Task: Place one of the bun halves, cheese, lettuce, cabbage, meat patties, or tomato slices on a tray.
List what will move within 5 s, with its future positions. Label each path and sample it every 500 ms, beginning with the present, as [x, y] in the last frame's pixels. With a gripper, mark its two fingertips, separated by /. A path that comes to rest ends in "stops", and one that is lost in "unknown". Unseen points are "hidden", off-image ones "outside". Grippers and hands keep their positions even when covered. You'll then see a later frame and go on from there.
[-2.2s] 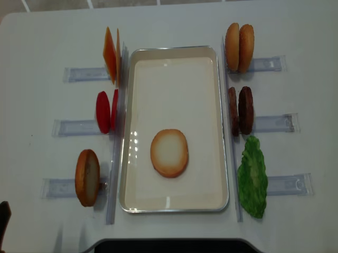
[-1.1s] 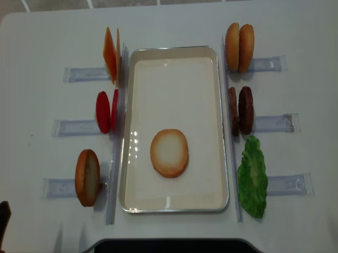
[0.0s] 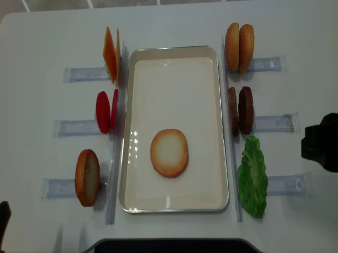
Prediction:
green lettuce leaf: [252, 174] [252, 174] [252, 174] [252, 174] [252, 174] [251, 174] [250, 170] [248, 159] [184, 154] [149, 138] [155, 140]
right gripper: [304, 150]/[326, 163] [276, 153]/[298, 167] [248, 155]/[269, 171] [229, 162]/[251, 175] [227, 170]/[250, 180] [232, 175]/[252, 181] [236, 170]/[246, 172] [231, 154]/[240, 158] [180, 151]/[185, 155] [157, 134]/[160, 139] [164, 135]/[166, 139]

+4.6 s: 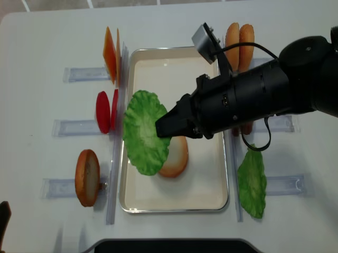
green lettuce leaf: [146, 132] [158, 143] [164, 150] [168, 150] [165, 149] [163, 147] stops
right gripper: [157, 128]/[160, 132] [167, 137]/[169, 142] [172, 144]/[174, 149] [174, 144]/[176, 149] [171, 142]/[173, 147] [168, 140]/[170, 145] [166, 142]/[168, 146] [165, 144]/[167, 148] [166, 143]/[168, 147] [168, 142]/[170, 147] [169, 143]/[172, 147]

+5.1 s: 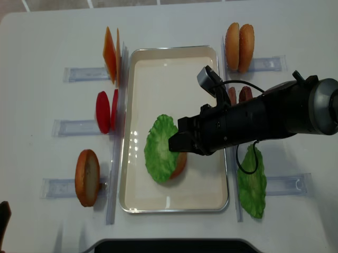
green lettuce leaf: [162, 149] [163, 151] [165, 153] [168, 153] stops
right gripper: [170, 143]/[172, 148] [169, 144]/[173, 149] [171, 142]/[182, 147] [183, 133]/[200, 142] [189, 129]/[210, 139] outside outside outside outside outside outside

